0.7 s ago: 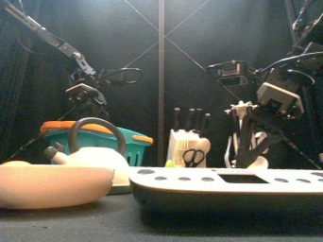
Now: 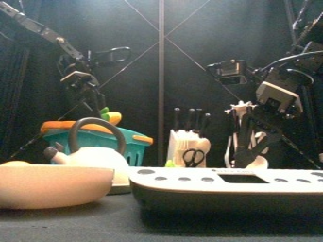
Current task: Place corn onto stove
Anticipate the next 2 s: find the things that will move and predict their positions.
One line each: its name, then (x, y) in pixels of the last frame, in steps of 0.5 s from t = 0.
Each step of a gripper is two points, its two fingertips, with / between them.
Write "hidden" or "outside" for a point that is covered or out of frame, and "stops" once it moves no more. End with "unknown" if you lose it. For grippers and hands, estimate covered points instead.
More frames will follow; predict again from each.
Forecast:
yellow toy corn with green husk: (106, 121) (126, 102) (145, 84) (167, 86) (192, 119)
left gripper: (102, 120)/(97, 120) (121, 99)/(115, 100) (140, 78)/(134, 80) (159, 77)/(152, 81) (180, 105)/(171, 110)
right gripper: (235, 171)/(238, 172) (233, 157)/(237, 158) (232, 142)/(236, 144) (233, 134)/(237, 136) (238, 136)/(242, 138)

